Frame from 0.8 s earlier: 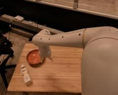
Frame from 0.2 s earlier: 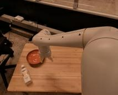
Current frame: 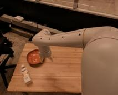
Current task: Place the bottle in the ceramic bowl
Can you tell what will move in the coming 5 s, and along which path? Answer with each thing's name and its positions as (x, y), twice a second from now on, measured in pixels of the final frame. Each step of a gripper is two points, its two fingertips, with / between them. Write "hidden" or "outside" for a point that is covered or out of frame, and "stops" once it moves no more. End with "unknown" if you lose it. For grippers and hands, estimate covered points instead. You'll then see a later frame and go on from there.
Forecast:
small white bottle: (26, 75) (26, 75) (26, 75) (26, 75) (26, 75) (26, 75) (26, 75) (26, 75) (26, 75) (26, 75) (23, 71)
robot's right gripper: (40, 63)/(52, 61) (40, 63)/(52, 61) (40, 63)/(52, 61) (40, 63)/(52, 61) (37, 65)/(48, 63) (26, 74)/(38, 70) (20, 80)/(32, 73) (18, 81)/(30, 74) (19, 81)/(29, 74) (22, 80)/(28, 76) (23, 73)/(23, 73)

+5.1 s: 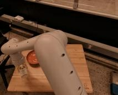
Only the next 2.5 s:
small white bottle: (22, 70) (26, 60) (30, 57) (32, 54) (34, 53) (35, 54)
robot's right gripper: (22, 72)/(23, 71) (26, 62)/(27, 61) (31, 57)/(32, 57) (28, 57)/(36, 54) (27, 55)/(39, 52) (27, 55)/(39, 52)

